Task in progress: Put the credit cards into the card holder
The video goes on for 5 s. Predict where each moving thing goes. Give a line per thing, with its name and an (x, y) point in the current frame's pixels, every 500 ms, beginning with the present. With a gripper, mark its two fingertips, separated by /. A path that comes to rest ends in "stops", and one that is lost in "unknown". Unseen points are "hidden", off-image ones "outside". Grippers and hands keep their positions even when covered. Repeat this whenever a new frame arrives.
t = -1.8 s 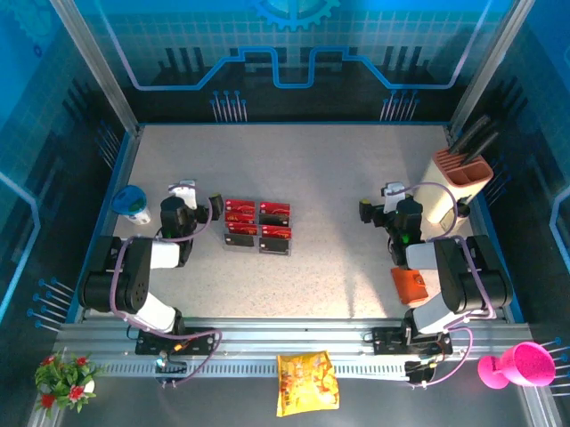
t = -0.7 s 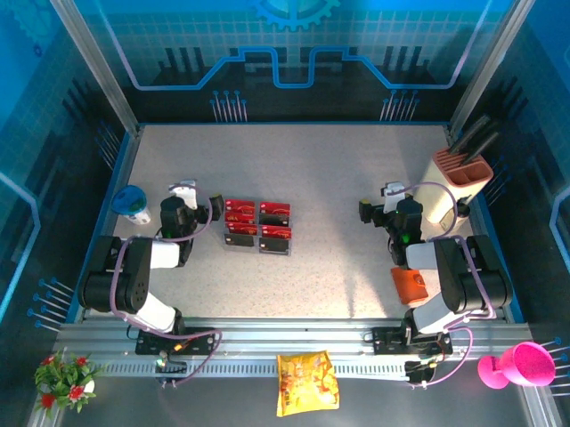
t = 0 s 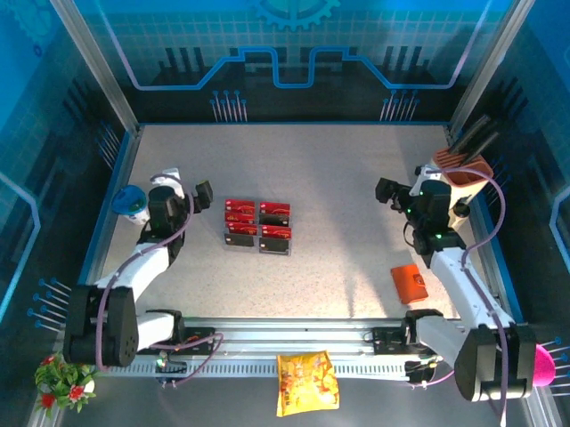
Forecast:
clear stand with red and black credit cards: (257, 227) (257, 227) (257, 227) (257, 227) (257, 227) (257, 227) (257, 227) (259, 223) (263, 215) (267, 206) (267, 206)
robot's left gripper: (172, 188)/(202, 183) (162, 198)/(192, 185) (168, 217)/(196, 201) (176, 237)/(205, 222) (190, 255)/(221, 243) (184, 259)/(216, 248) (186, 261)/(217, 252) (190, 257)/(221, 251) (199, 243)/(230, 237) (209, 232)/(239, 225) (231, 219)/(257, 208)
robot's right gripper: (384, 181)/(414, 189) (357, 215)/(383, 219) (316, 234)/(344, 227) (289, 250)/(316, 233) (285, 255)/(312, 237) (285, 264)/(311, 246) (288, 256)/(315, 241) (290, 253)/(317, 239) (301, 235)/(329, 225) (311, 223)/(340, 215) (323, 205)/(355, 203)

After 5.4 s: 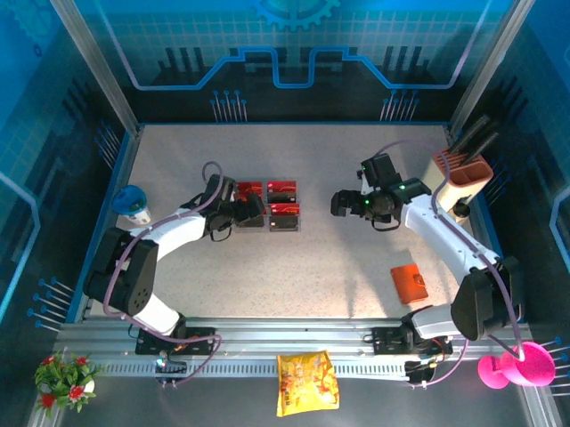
clear stand with red and black credit cards: (267, 206) (276, 205) (292, 198) stops
orange card holder wallet: (409, 284) (409, 284) (409, 284) (409, 284) (407, 283) (395, 280) (379, 276) (379, 276) (369, 275) (357, 274) (354, 273)
robot's left gripper: (234, 218)/(259, 207) (245, 222)/(270, 212) (260, 213)/(284, 203) (244, 212)/(271, 201) (241, 214)/(268, 203) (243, 209)/(270, 197) (247, 209)/(275, 199) (254, 209)/(282, 199) (257, 209)/(286, 200) stops
robot's right gripper: (337, 209)/(367, 213) (344, 214)/(374, 224) (351, 220)/(380, 234) (393, 246)/(421, 267) (394, 260)/(420, 281) (368, 257)/(393, 278) (356, 237)/(382, 257) (379, 253)/(404, 274) (349, 251)/(372, 269) (362, 264)/(382, 279) (363, 270)/(373, 277)

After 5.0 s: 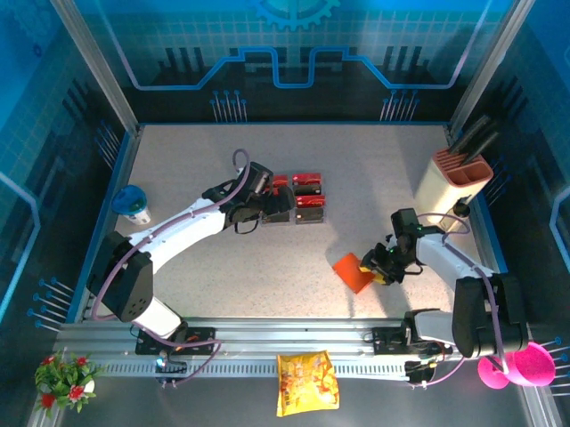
orange card holder wallet: (354, 273) (337, 239) (320, 205) (305, 184) (293, 173) (288, 172) (285, 177) (290, 185) (293, 188) (298, 188) (297, 179)
robot's left gripper: (259, 210)/(288, 201) (259, 210)/(288, 202) (256, 195)/(278, 176) (273, 179)/(285, 157) (280, 171)/(287, 156) (284, 164)/(285, 161) (284, 170)/(285, 169) (290, 176)/(291, 175) (292, 178)/(293, 176) (295, 177)/(296, 176) (296, 169)/(297, 168)
robot's right gripper: (363, 270)/(373, 277) (359, 267)/(359, 268) (336, 209)/(337, 209) (317, 174)/(317, 174) (308, 171)/(308, 171) (305, 169)/(306, 176) (330, 173)/(338, 182) (302, 182)/(316, 186) (298, 188)/(312, 191) (334, 204)/(346, 204) (327, 179)/(343, 186)

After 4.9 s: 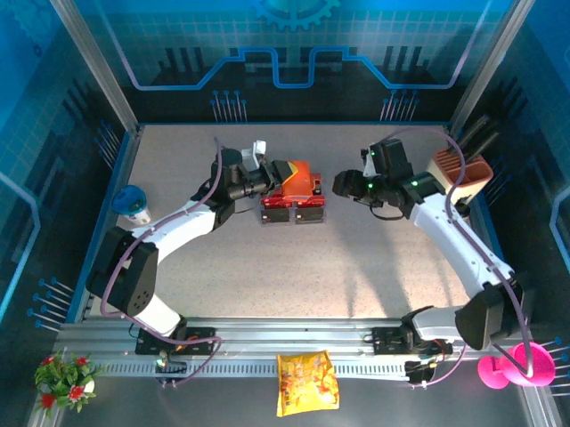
robot's left gripper: (296, 171)/(297, 170) (296, 165)/(297, 164) (296, 165)/(297, 163) (297, 162)/(297, 161) (296, 162)/(297, 160) (296, 162)/(297, 160) (296, 162)/(297, 160) (296, 161)/(296, 160) (298, 163)/(298, 161) (297, 164)/(298, 163) (288, 174)/(295, 155)
robot's right gripper: (336, 187)/(352, 193) (306, 169)/(317, 177) (317, 177)/(323, 185) (313, 170)/(318, 178) (318, 179)/(321, 187) (316, 179)/(320, 187) (314, 174)/(317, 182) (311, 169)/(313, 177) (308, 182)/(311, 190) (306, 179)/(307, 186) (310, 181)/(311, 181)

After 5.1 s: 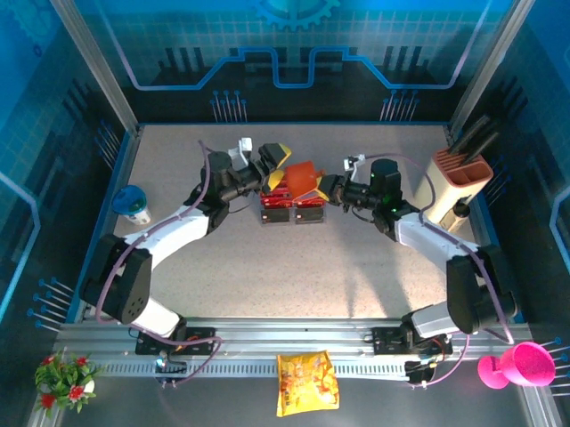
orange card holder wallet: (304, 182) (309, 201) (307, 201) (305, 201) (302, 203) (304, 203) (301, 217) (298, 231) (295, 238) (291, 242) (290, 246)
robot's left gripper: (283, 171)/(290, 152) (284, 165)/(306, 149) (282, 186)/(311, 174) (278, 192)/(307, 183) (254, 207)/(283, 197) (253, 199)/(282, 188) (272, 199)/(301, 188) (250, 231)/(281, 225) (243, 237)/(274, 235) (236, 245)/(267, 246) (240, 242)/(271, 243)
robot's right gripper: (313, 185)/(313, 186) (317, 202)/(318, 202) (312, 200)/(313, 200) (314, 200)/(314, 200) (321, 203)/(321, 203) (319, 204)/(320, 204) (315, 209)/(315, 209) (314, 229)/(314, 229) (306, 244)/(306, 244) (304, 245)/(305, 245) (308, 247)/(308, 248)

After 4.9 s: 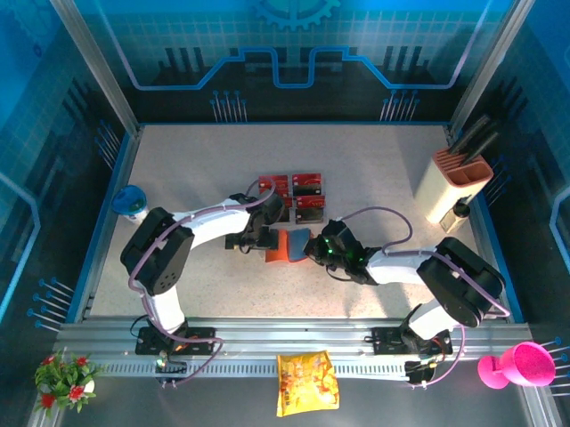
clear stand with red and black credit cards: (292, 198) (292, 198) (297, 198) (312, 197) stops
orange card holder wallet: (289, 246) (298, 246) (310, 246) (316, 246) (298, 246) (285, 246) (281, 247) stops
robot's left gripper: (237, 245)/(268, 247) (247, 203)/(273, 192) (262, 202)/(286, 191) (280, 201)/(304, 191) (262, 204)/(289, 195) (240, 246)/(271, 242) (232, 250)/(263, 249) (231, 249)/(262, 248) (231, 248)/(262, 248) (230, 253)/(261, 253) (245, 232)/(276, 228)
robot's right gripper: (307, 248)/(307, 248) (314, 248)/(314, 248) (327, 247)/(328, 247) (334, 248)/(334, 248) (308, 244)/(308, 244) (295, 247)/(295, 247) (298, 246)/(308, 250) (298, 241)/(313, 243) (310, 246)/(313, 246) (320, 251)/(320, 251) (314, 252)/(315, 252)

